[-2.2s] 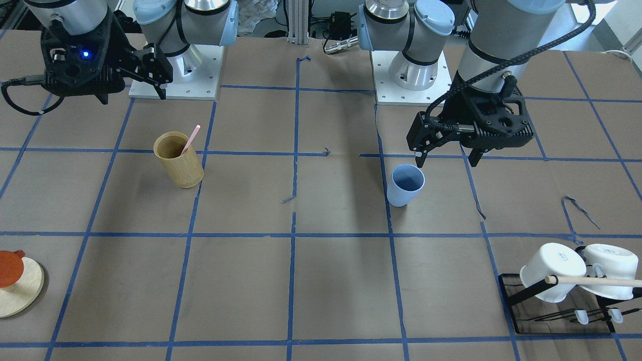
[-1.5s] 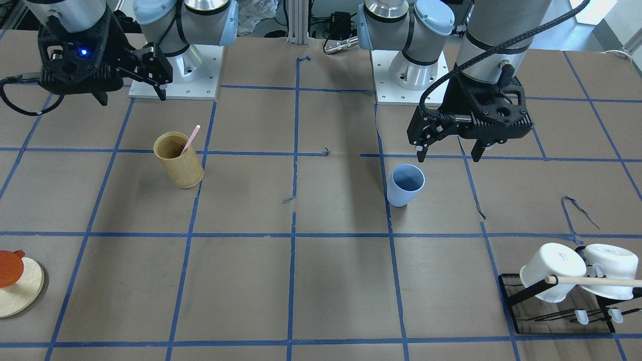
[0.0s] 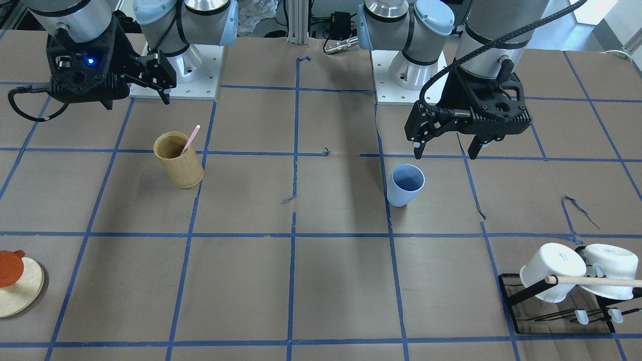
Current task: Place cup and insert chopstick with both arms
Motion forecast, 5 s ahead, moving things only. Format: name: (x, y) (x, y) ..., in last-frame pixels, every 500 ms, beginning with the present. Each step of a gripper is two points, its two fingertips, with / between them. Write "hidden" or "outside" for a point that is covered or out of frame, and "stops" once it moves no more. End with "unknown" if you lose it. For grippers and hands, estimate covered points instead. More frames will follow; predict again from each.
robot's left gripper: (468, 156)/(419, 156) (469, 156)/(420, 156) (477, 157)/(429, 157) (492, 159)/(444, 158) (484, 155)/(438, 154) (488, 161)/(444, 161) (479, 178)/(438, 181) (464, 183)/(425, 187) (451, 185)/(414, 189) (448, 184)/(412, 187) (443, 179)/(408, 182)
robot's right gripper: (165, 101)/(113, 105) (165, 102)/(112, 106) (166, 102)/(114, 106) (170, 110)/(121, 106) (176, 125)/(134, 109) (189, 138)/(156, 114) (199, 148)/(172, 120) (200, 145)/(180, 121) (199, 138)/(192, 129) stops

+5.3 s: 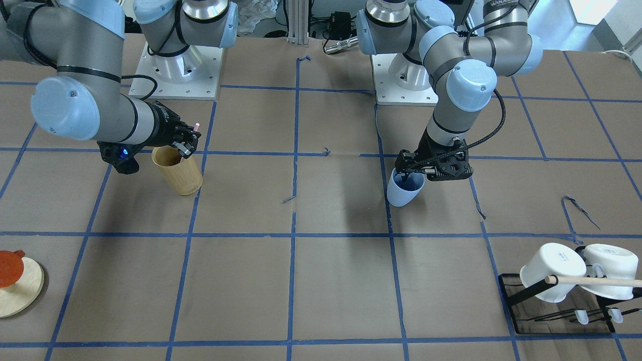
light blue cup: (405, 186) (392, 186) (374, 188) (344, 196) (315, 203) (300, 208) (296, 210) stops
pink chopstick: (184, 151) (176, 147) (176, 143) (188, 141) (201, 138) (209, 138) (212, 139) (226, 146) (247, 156) (268, 167) (280, 174)
robot's left gripper: (437, 177)/(405, 179) (412, 180)/(406, 181) (388, 184)/(386, 184) (340, 190)/(338, 191) (325, 196)/(324, 197) (310, 200)/(308, 201) (320, 197)/(301, 202) (382, 190)/(342, 195) (436, 183)/(393, 188) (459, 177)/(412, 182) (471, 167)/(423, 172)
robot's right gripper: (196, 135)/(194, 132) (191, 130)/(189, 127) (184, 118)/(182, 114) (194, 116)/(191, 112) (206, 115)/(204, 111) (218, 115)/(216, 112) (218, 116)/(216, 112) (227, 116)/(225, 112) (251, 129)/(249, 126) (271, 143)/(270, 139) (276, 151)/(275, 147)

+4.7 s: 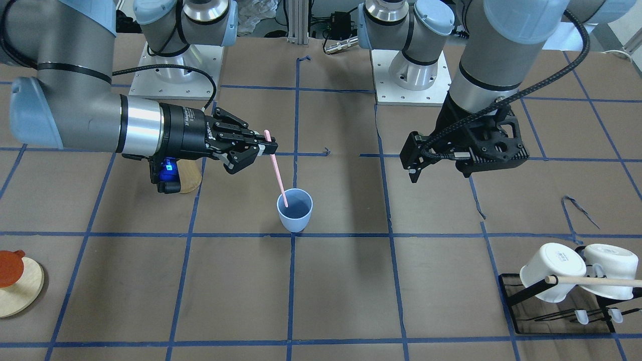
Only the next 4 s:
pink chopstick: (278, 171) (282, 177) (285, 180) (286, 184) (282, 191) stops
robot's left gripper: (463, 174)/(416, 179) (474, 165)/(426, 169) stops
robot's right gripper: (274, 147)/(273, 144) (277, 152)/(275, 148) (282, 156)/(281, 152) (282, 158)/(280, 152) (278, 173)/(268, 141) (244, 178)/(231, 141) (192, 150)/(158, 129) (153, 136)/(103, 125) (159, 128)/(106, 130)

